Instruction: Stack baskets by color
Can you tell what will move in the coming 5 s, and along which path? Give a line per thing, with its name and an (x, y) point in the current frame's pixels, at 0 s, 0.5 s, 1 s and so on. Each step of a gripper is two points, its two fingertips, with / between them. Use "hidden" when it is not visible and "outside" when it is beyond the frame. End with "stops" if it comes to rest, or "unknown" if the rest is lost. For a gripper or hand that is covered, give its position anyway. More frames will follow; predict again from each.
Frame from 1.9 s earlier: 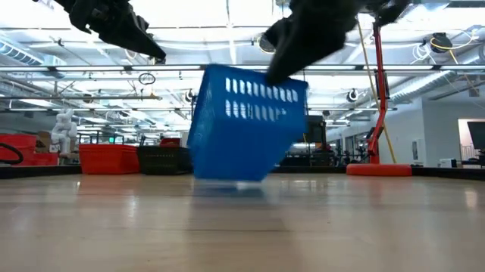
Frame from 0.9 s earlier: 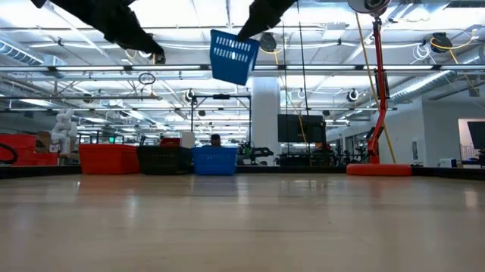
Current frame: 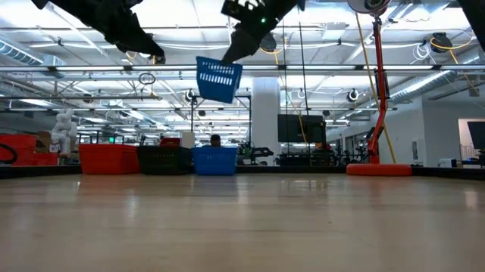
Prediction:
blue slotted plastic basket: (218, 79) (214, 119) (215, 149) (214, 159) stops
robot's left gripper: (163, 55)/(163, 54) (163, 55)/(163, 55) (163, 55)/(163, 55) (164, 54)/(164, 53) (169, 44)/(169, 43) (170, 53)/(170, 52) (161, 74)/(160, 74) (146, 84)/(146, 83) (142, 67)/(141, 66) (139, 65)/(138, 65) (136, 60)/(136, 60)
robot's right gripper: (225, 65)/(225, 65) (217, 109)/(217, 109) (218, 131)/(218, 131) (218, 130)/(220, 126) (246, 65)/(247, 68) (309, 34)/(308, 35) (349, 68)/(349, 68) (367, 89)/(367, 89) (374, 82)/(374, 82) (383, 78)/(383, 78) (391, 71)/(391, 71)

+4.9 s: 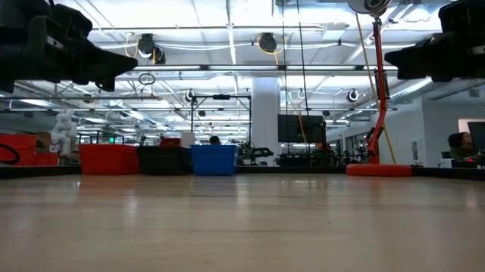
robot's left gripper: (136, 61)/(136, 61) (134, 62)/(134, 62) (118, 56)/(118, 56) (115, 66)/(114, 65) stops
robot's right gripper: (390, 68)/(390, 68) (389, 73)/(389, 73) (386, 53)/(386, 53) stops

